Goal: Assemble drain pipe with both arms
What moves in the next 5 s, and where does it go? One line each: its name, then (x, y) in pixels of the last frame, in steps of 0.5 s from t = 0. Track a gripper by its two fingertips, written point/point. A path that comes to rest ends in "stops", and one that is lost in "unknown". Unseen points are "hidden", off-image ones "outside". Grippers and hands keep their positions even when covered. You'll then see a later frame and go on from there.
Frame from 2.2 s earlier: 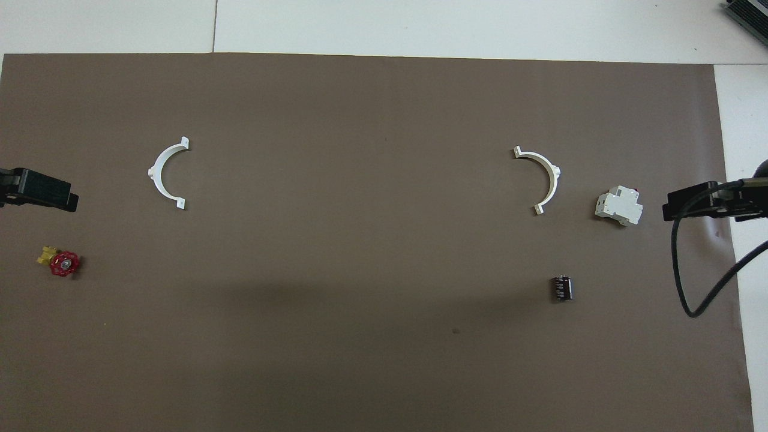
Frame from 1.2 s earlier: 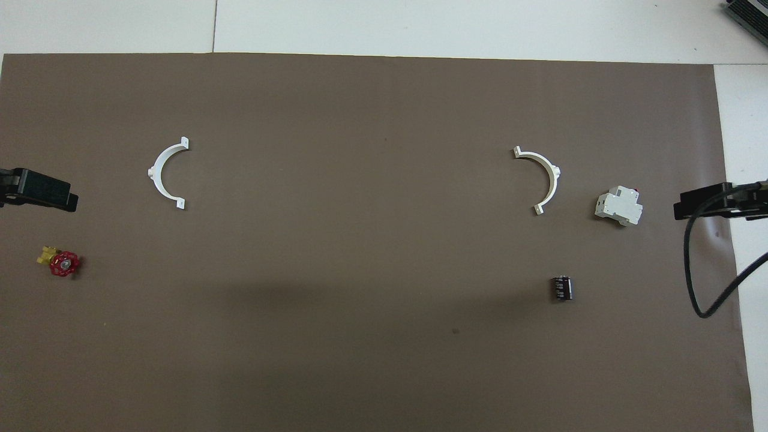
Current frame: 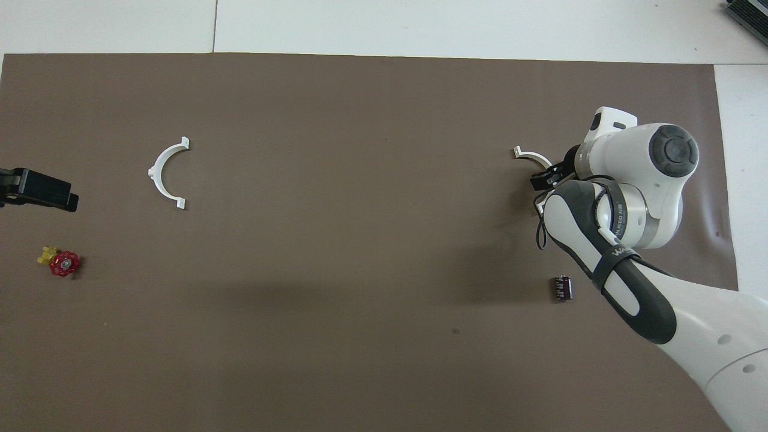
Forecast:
white half-ring pipe clamp: (538, 180) (538, 180) (513, 184) (458, 187) (403, 217) (396, 219) stops
robot's left gripper: (68, 202)/outside (68, 202)/outside (68, 202)/outside (68, 202)/outside (65, 202)/outside (80, 194)/(18, 194) (111, 182)/(58, 184) (141, 170)/(96, 171) (156, 164)/(115, 165) (160, 163)/(123, 165) (161, 165)/(126, 167)
robot's right gripper: (570, 158)/(536, 178) (562, 162)/(538, 176) (551, 164)/(544, 168) (476, 179)/(467, 182) (421, 214)/(411, 215) (412, 213)/(403, 215) (412, 214)/(403, 215) (413, 213)/(404, 215) (421, 210)/(394, 215) (463, 186)/(418, 190) (553, 176)/(502, 170)

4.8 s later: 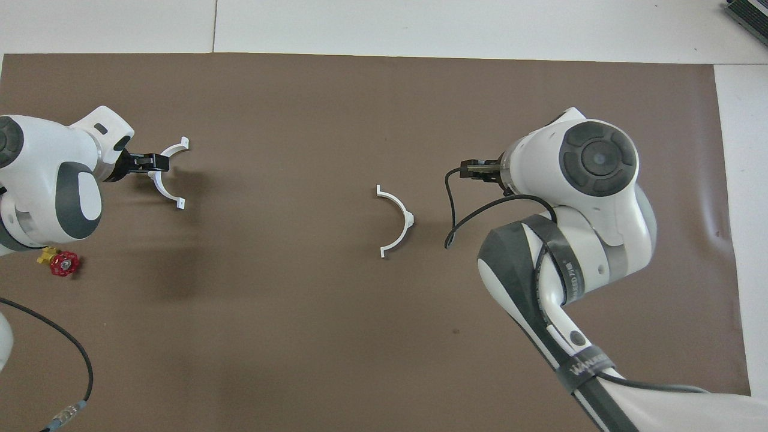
white half-ring pipe clamp: (168, 173) (168, 173) (172, 170) (228, 174) (302, 191) (337, 208) (352, 217) (354, 213) (356, 211) (357, 213) (361, 219)
robot's left gripper: (161, 164)/(125, 166) (158, 167)/(134, 168) (160, 169)/(151, 169) (218, 168)/(209, 167) (291, 184)/(282, 183) (329, 201)/(319, 201) (343, 214)/(334, 213) (343, 207)/(334, 206) (344, 206)/(335, 206) (346, 208)/(337, 208) (351, 217)/(342, 216)
robot's right gripper: (524, 176)/(474, 172) (601, 188)/(545, 181) (693, 212)/(627, 206) (724, 218)/(656, 212) (727, 221)/(659, 215) (723, 225)/(654, 219) stops

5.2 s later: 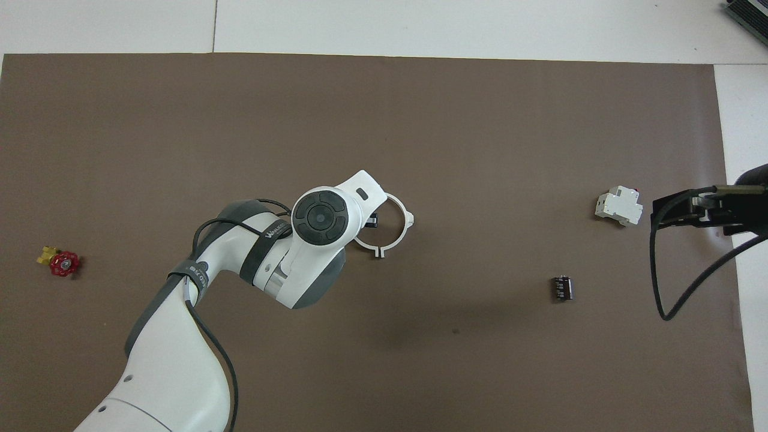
robot's left gripper: (351, 217)/(342, 216) (352, 217)/(343, 217) (352, 217)/(343, 217) (353, 216)/(344, 216) (354, 216)/(345, 216) (360, 215)/(338, 214) (370, 212)/(329, 211) (355, 200)/(312, 200) (302, 194)/(255, 193) (244, 199)/(193, 197) (153, 209)/(96, 206)

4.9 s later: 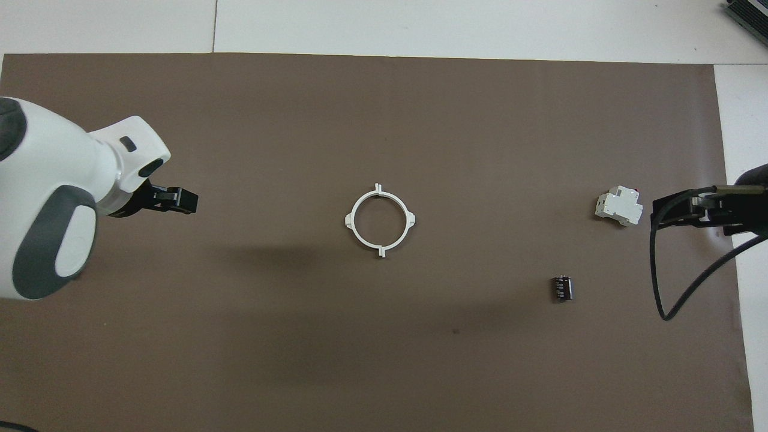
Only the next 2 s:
robot's left gripper: (185, 206)/(130, 202) (75, 211)/(13, 207) (28, 185)/outside (32, 188)/outside (44, 206)/outside

